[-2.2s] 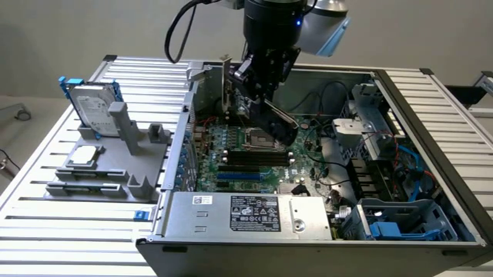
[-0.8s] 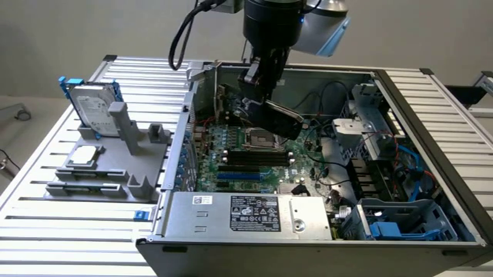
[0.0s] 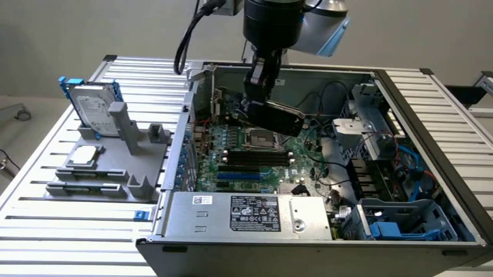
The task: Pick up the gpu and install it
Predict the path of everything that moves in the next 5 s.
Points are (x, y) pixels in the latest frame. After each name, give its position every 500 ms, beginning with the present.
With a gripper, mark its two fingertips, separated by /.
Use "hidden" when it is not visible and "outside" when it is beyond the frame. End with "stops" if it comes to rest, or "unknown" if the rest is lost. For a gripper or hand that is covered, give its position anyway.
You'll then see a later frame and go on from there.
black graphics card: (258, 110) (258, 111) (257, 112) (256, 113) (255, 114) (254, 115) (253, 116) (251, 120) (248, 125) (246, 130) (245, 134)
gripper: (261, 105)/(259, 111) (261, 105)/(259, 111) (260, 105)/(259, 111) (260, 105)/(260, 111) (259, 107)/(260, 113) (256, 108)/(257, 115) (255, 109)/(256, 115) (253, 113)/(254, 119) (251, 118)/(251, 125) (249, 124)/(250, 130) (247, 128)/(248, 135)

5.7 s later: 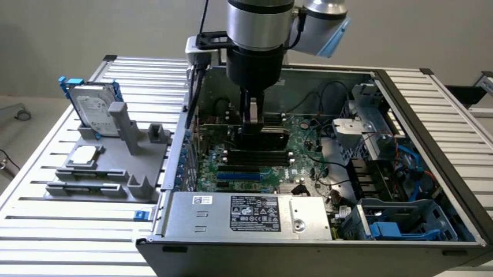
black graphics card: (244, 137) (243, 140) (243, 143) (242, 146) (241, 148) (241, 150) (240, 151) (240, 152) stops
gripper: (247, 131)/(247, 138) (246, 134)/(247, 140) (245, 138)/(245, 144) (244, 140)/(245, 147) (244, 142)/(244, 149) (244, 144)/(244, 151) (244, 144)/(244, 151) (244, 146)/(244, 153) stops

